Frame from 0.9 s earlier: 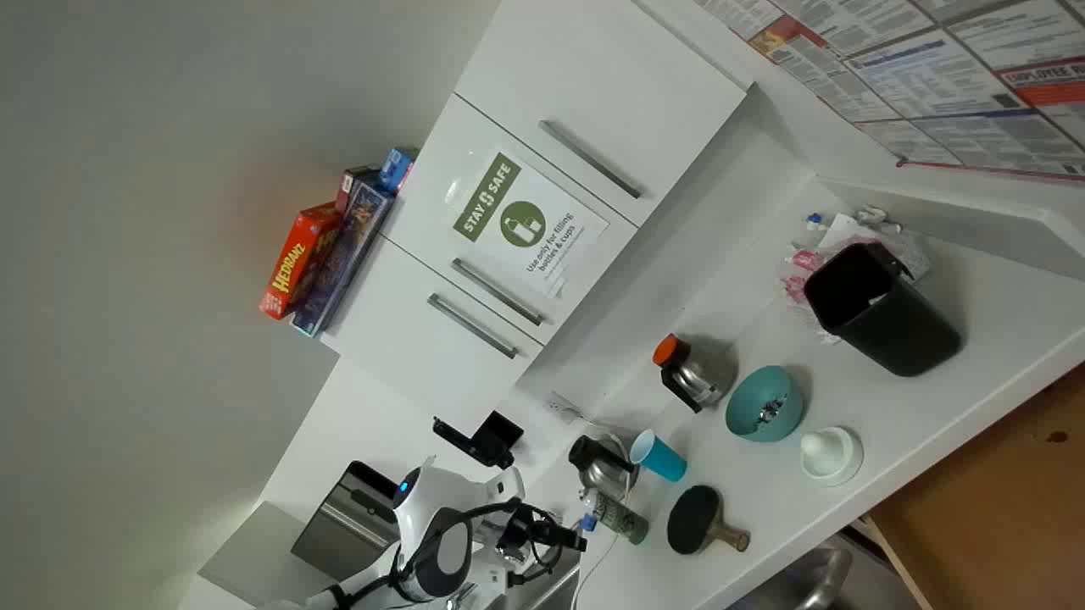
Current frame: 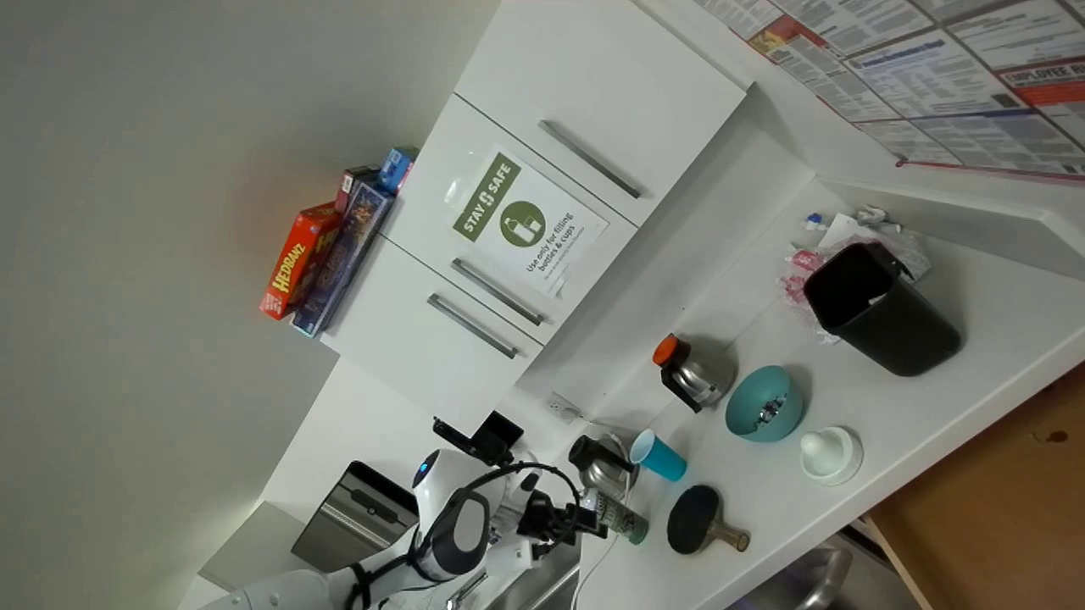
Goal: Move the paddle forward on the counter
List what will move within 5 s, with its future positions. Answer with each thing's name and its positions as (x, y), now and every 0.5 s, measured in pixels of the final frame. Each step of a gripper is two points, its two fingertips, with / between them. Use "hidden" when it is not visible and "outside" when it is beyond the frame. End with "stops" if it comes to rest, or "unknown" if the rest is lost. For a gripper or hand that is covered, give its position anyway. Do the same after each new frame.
gripper: (604, 531)/(575, 539) (657, 501)/(630, 526) (665, 501)/(638, 526) (676, 495)/(650, 527) (698, 498)/(677, 538) (719, 508)/(700, 551) (721, 514)/(702, 557) (722, 515)/(706, 559) (723, 523)/(715, 547) (720, 527)/(714, 542) (699, 521)/(692, 535)

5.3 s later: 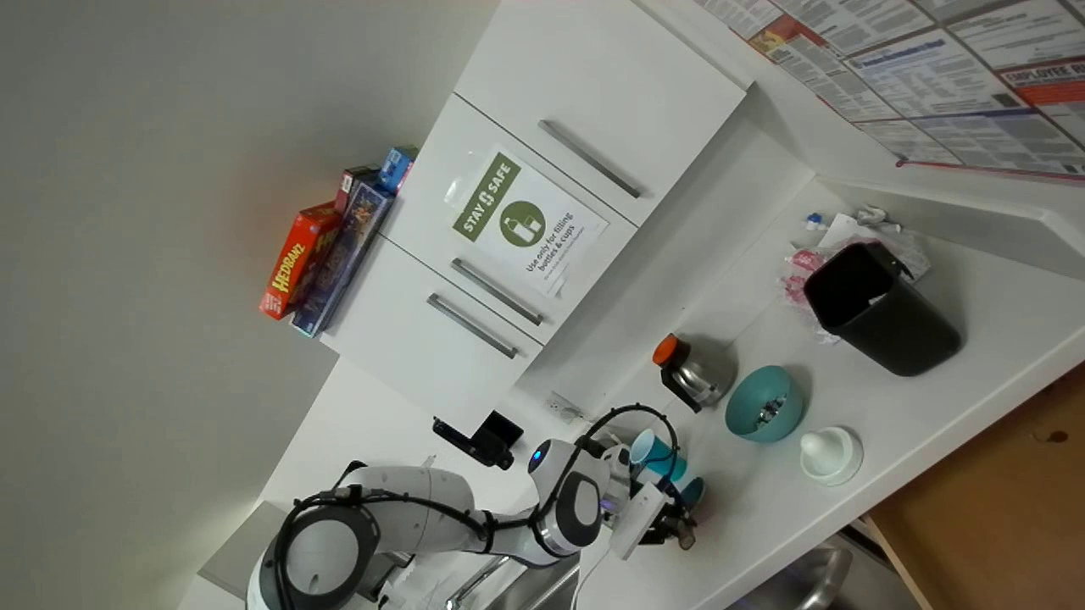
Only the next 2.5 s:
black ping-pong paddle: (683, 507) (691, 498) (698, 480) (705, 473) (711, 491) (710, 491)
gripper: (693, 522)/(684, 534) (686, 514)/(677, 524) (685, 495)/(677, 503) (687, 492)/(680, 499) (692, 515)/(681, 526) (683, 528)/(667, 546)

